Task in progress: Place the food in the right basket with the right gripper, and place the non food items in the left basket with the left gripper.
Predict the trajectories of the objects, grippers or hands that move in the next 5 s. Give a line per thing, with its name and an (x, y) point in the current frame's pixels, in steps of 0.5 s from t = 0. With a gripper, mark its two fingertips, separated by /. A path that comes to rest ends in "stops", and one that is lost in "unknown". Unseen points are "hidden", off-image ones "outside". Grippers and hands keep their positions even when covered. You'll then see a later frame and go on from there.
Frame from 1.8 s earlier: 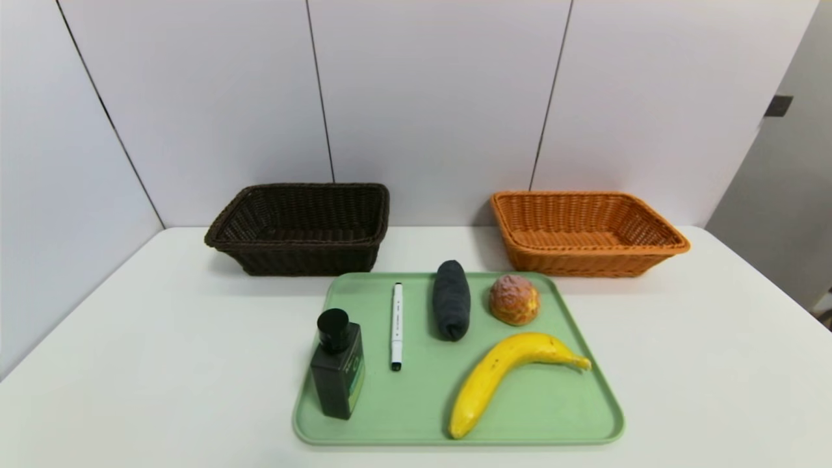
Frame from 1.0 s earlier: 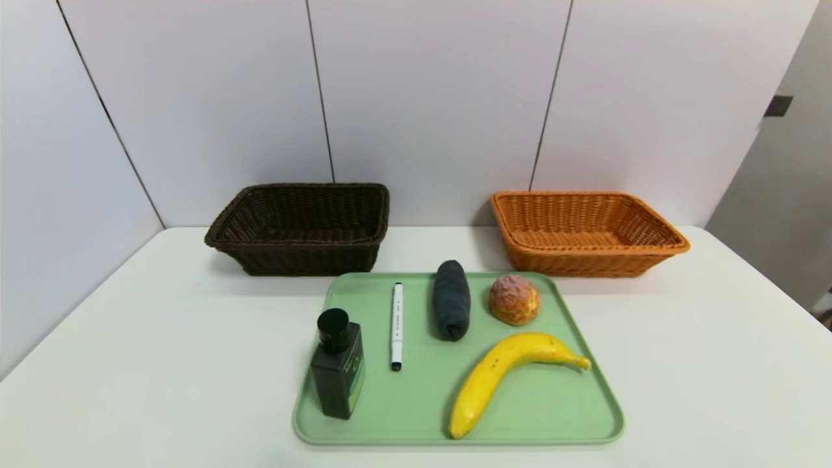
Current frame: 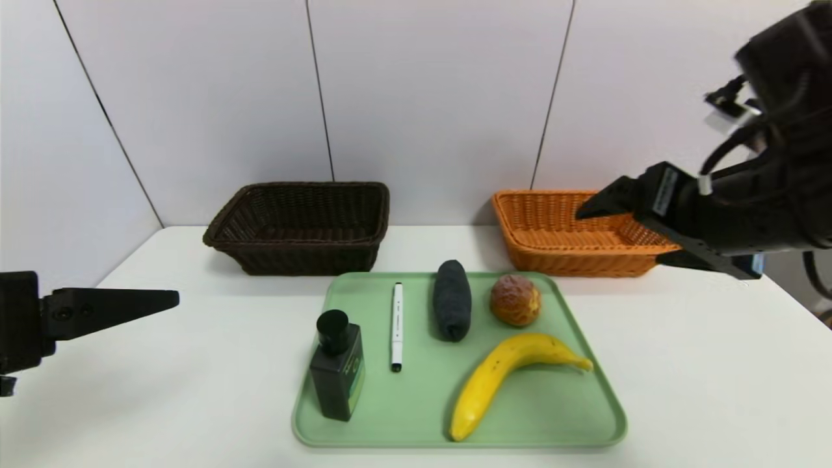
yellow banana: (506, 368) (506, 368) (506, 368) (506, 368) (509, 367) (515, 367) (521, 366) (537, 328) (559, 266) (581, 204) (578, 203)
robot's left gripper: (89, 304)/(160, 294) (139, 282)/(215, 268) (177, 294)/(249, 286) (172, 291)/(244, 283) (163, 290)/(235, 282) (161, 292)/(233, 284) (154, 300)/(227, 293) (150, 303)/(223, 296) (145, 323)/(215, 319) (142, 315)/(212, 310) (148, 316)/(215, 312)
robot's right gripper: (596, 213)/(674, 252) (498, 298)/(582, 342) (464, 344)/(549, 378) (461, 363)/(539, 393) (465, 371)/(537, 398) (487, 379)/(512, 388) (493, 366)/(514, 374) (530, 296)/(553, 307) (586, 120)/(601, 136) (583, 143)/(593, 156) (567, 198)/(573, 210)

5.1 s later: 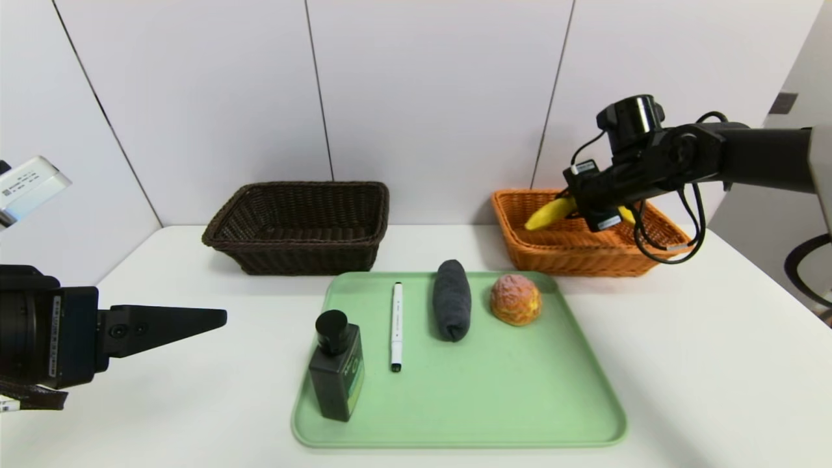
yellow banana: (573, 211) (562, 223) stops
round cream puff pastry: (515, 300) (515, 300) (515, 300) (515, 300) (515, 300) (515, 300) (515, 300) (515, 300) (515, 300) (514, 300) (525, 282)
robot's left gripper: (149, 317)/(217, 314) (150, 319)/(217, 315) (149, 316)/(216, 312) (146, 315)/(213, 307) (137, 318)/(203, 312) (120, 326)/(185, 323) (111, 336)/(175, 335) (111, 340)/(175, 340) (111, 342)/(175, 342) (108, 343)/(171, 343) (105, 344)/(168, 345)
robot's right gripper: (564, 201)/(570, 213) (558, 205)/(568, 225) (558, 185)/(577, 222) (518, 163)/(568, 210) (534, 271)/(617, 299) (508, 295)/(583, 309) (492, 295)/(557, 307) (491, 293)/(554, 304) (489, 295)/(550, 305) (500, 296)/(539, 303) (491, 285)/(521, 290)

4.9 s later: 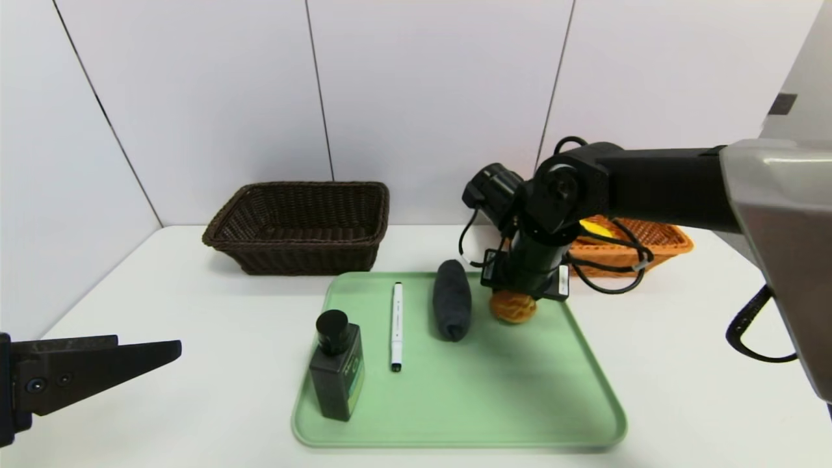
round cream puff pastry: (514, 299) (558, 237) (602, 175) (601, 191) (594, 219) (592, 229) (593, 232) (594, 235) (594, 235) hidden hidden
robot's left gripper: (105, 344)/(168, 346) (110, 341)/(174, 341) (117, 341)/(182, 341) (123, 343)/(188, 342) (123, 345)/(189, 344) (123, 345)/(188, 344) (121, 347)/(186, 348) (122, 351)/(186, 353) (116, 360)/(180, 363) stops
robot's right gripper: (500, 292)/(529, 297) (483, 214)/(515, 222) (593, 152)/(622, 164) (592, 196)/(616, 206) (578, 213)/(616, 227) (575, 211)/(622, 230) (540, 171)/(594, 192) (464, 225)/(532, 245) (439, 283)/(508, 295) (434, 304)/(496, 306) (433, 305)/(481, 303)

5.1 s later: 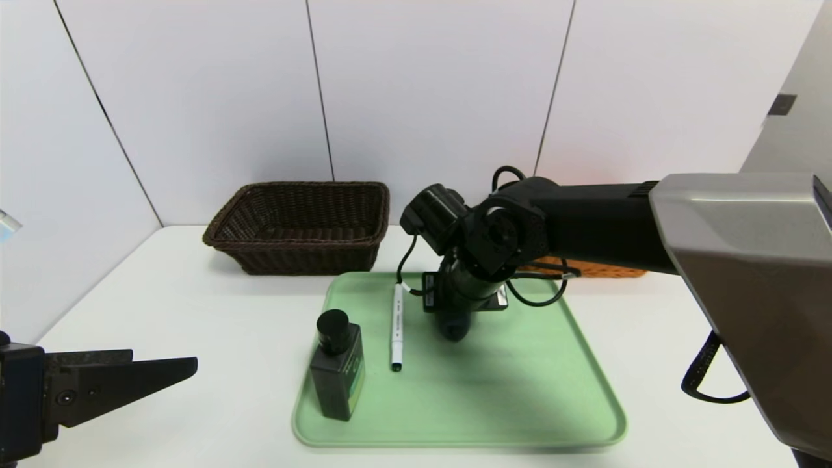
rolled dark grey cloth: (451, 300) (452, 293) (407, 204) (370, 150) (361, 169) (360, 192) (342, 227) stops
robot's left gripper: (121, 359)/(186, 363) (120, 362)/(184, 367) (119, 369)/(184, 374) (121, 380)/(187, 386) (129, 385)/(196, 392) (129, 390)/(196, 395) (126, 388)/(193, 393) (119, 347)/(186, 349) (125, 320)/(201, 324) (116, 363)/(190, 381) (123, 413)/(188, 463)
robot's right gripper: (436, 306)/(478, 304) (449, 299)/(457, 298) (403, 206)/(411, 206) (361, 145)/(370, 145) (360, 168)/(367, 167) (353, 193)/(374, 190) (340, 195)/(383, 189) (349, 176)/(402, 165) (406, 147)/(475, 138) (485, 148)/(560, 144) (507, 175)/(584, 172)

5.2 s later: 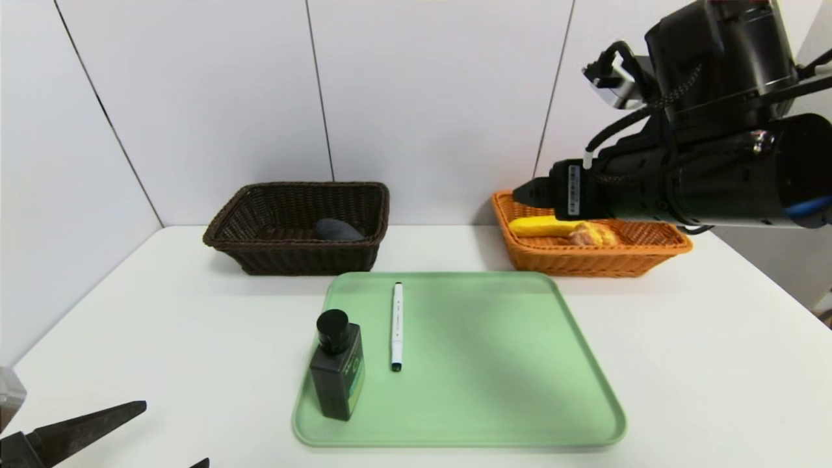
robot's left gripper: (137, 415)/(200, 467) (171, 412)/(209, 465) (180, 437)/outside (194, 451)/outside (240, 442)/outside (242, 401)/(289, 460) (266, 376)/(316, 433) (301, 342)/(361, 379) (308, 349)/(368, 387) (315, 347)/(375, 382) (322, 341)/(381, 374)
robot's right gripper: (524, 196)/(601, 190) (551, 220)/(631, 209) (556, 218)/(636, 208) (555, 221)/(634, 211) (558, 224)/(637, 213) (565, 224)/(644, 214) (564, 226)/(643, 216) (565, 230)/(645, 220) (566, 233)/(645, 223) (568, 236)/(648, 225) (568, 240)/(648, 229)

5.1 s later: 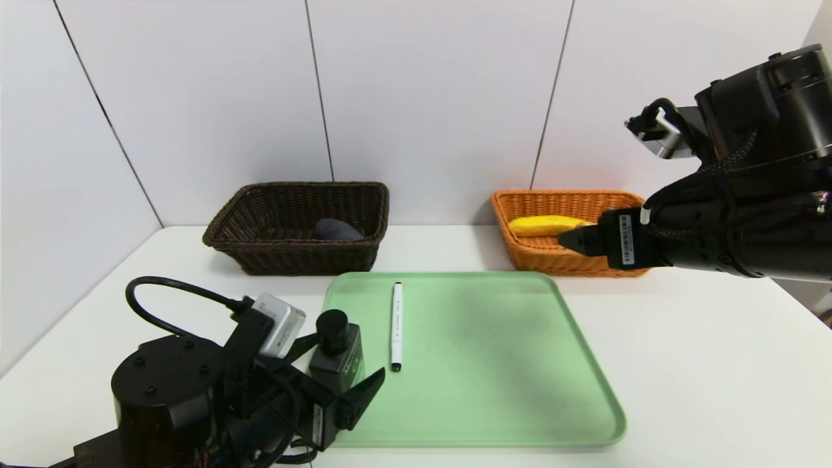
black bottle with green label: (337, 365) (336, 365) (335, 365) (338, 318) (278, 180) (263, 150) (272, 170) (279, 197) (282, 215) stops
robot's left gripper: (322, 342)/(381, 374) (330, 347)/(374, 371) (339, 359)/(359, 370) (344, 312)/(365, 320) (281, 180)/(301, 179) (263, 147)/(281, 145) (271, 174)/(287, 173) (276, 185)/(292, 184) (267, 189)/(299, 188) (242, 137)/(289, 134) (286, 148)/(353, 134)
robot's right gripper: (568, 241)/(648, 230) (570, 243)/(650, 231) (571, 247)/(651, 234) (572, 244)/(652, 233) (572, 245)/(653, 234) (568, 241)/(647, 230) (567, 240)/(647, 230) (559, 239)/(637, 229) (556, 239)/(632, 230) (561, 237)/(638, 229) (559, 221)/(636, 215)

